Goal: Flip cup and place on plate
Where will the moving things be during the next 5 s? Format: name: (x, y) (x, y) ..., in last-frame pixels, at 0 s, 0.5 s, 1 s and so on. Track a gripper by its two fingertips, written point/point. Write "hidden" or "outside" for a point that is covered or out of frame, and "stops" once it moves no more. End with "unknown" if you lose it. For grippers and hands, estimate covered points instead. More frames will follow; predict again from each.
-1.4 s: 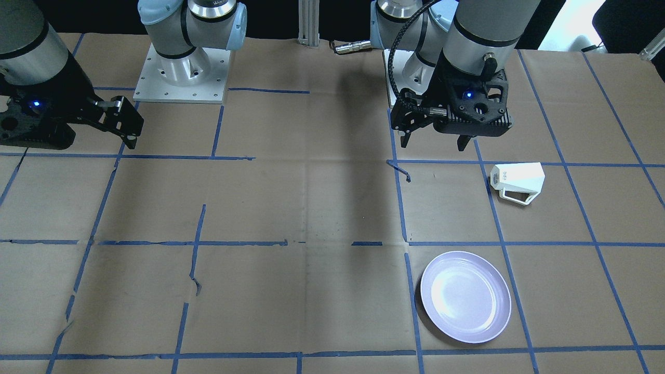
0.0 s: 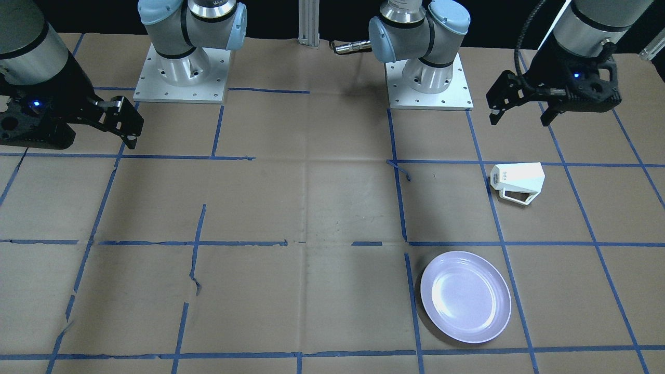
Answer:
white angular cup with handle: (517, 181) (517, 181) (517, 181) (517, 181) (517, 181) (517, 181) (517, 181) (517, 181) (530, 171) (547, 158) (563, 142)
robot's left gripper: (542, 123)/(495, 122) (614, 106)/(572, 103) (630, 113)/(593, 104) (607, 157)/(583, 141) (569, 176)/(559, 156) (541, 181)/(541, 161) (530, 179)/(533, 160) (528, 175)/(530, 164) (532, 169)/(532, 167) (558, 146)/(559, 145) (572, 128)/(572, 127)

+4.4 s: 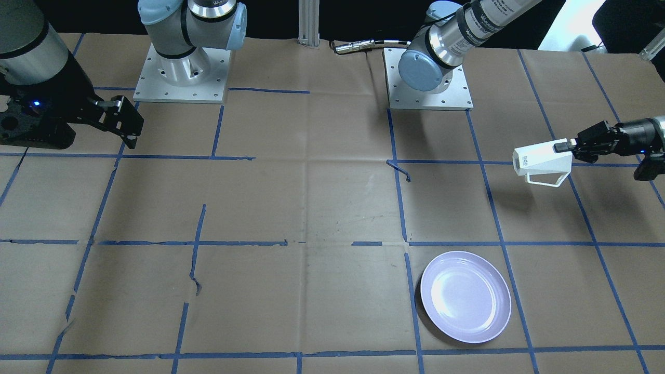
white angular cup with handle: (542, 162) (565, 140) (550, 157) (530, 182) (503, 222) (476, 262) (464, 279) stops
robot's left gripper: (552, 151)/(553, 150) (573, 128)/(573, 128) (549, 133)/(548, 133) (516, 174)/(514, 174) (508, 241)/(506, 241) (477, 271)/(475, 271) (456, 276)/(455, 276) (461, 281)/(448, 278) (507, 273)/(459, 265) (513, 194)/(460, 192) (466, 143)/(412, 143)

